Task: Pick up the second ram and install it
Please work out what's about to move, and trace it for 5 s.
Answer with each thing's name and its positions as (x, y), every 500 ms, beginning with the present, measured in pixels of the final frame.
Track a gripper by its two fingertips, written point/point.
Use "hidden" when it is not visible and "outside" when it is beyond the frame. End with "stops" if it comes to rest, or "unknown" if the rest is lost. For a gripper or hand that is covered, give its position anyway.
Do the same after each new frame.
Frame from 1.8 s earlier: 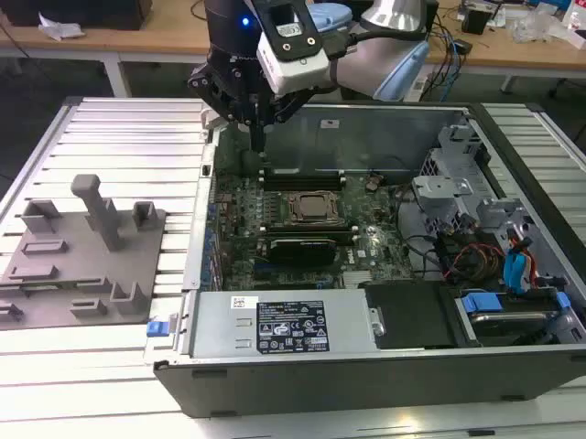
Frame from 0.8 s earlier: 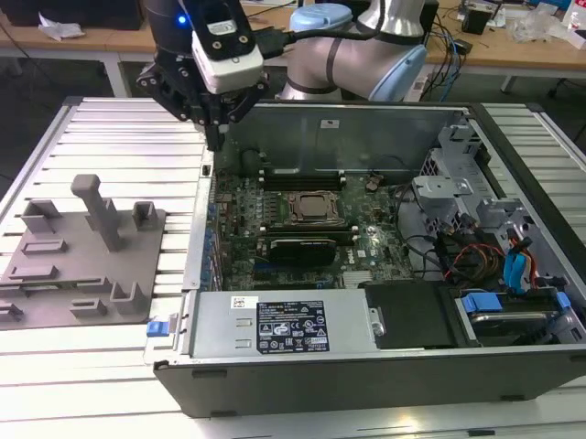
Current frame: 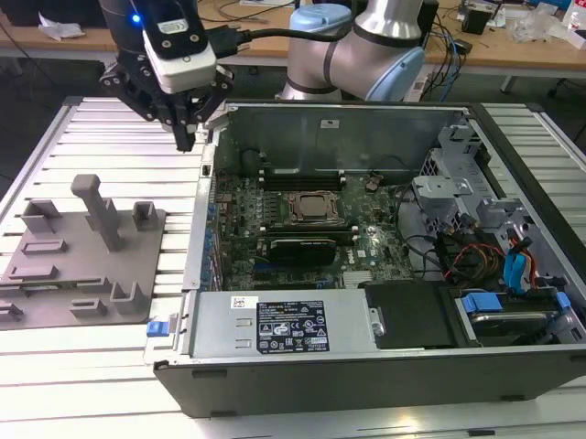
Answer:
gripper: (184, 147)/(183, 146) (171, 147)/(170, 147) (155, 147)/(155, 147) (141, 147)/(141, 147) (129, 147)/(129, 147) (113, 147)/(113, 147) (101, 147)/(100, 147) (84, 147)/(83, 147) (57, 147)/(56, 147) (40, 147)/(40, 147) (26, 148)/(26, 148)

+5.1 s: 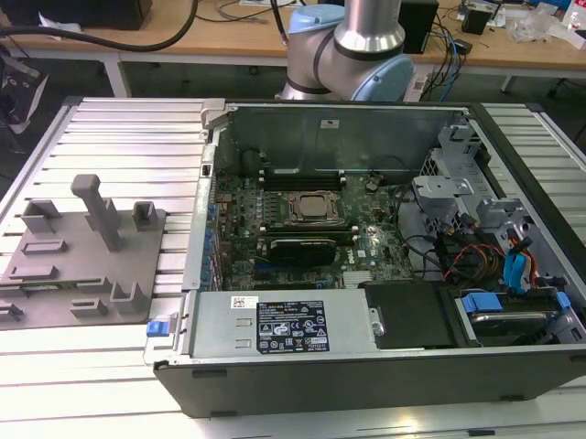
gripper: (24, 148)/(24, 148) (16, 148)/(15, 148) (5, 148)/(5, 148) (1, 150)/(0, 150) outside outside outside outside stops

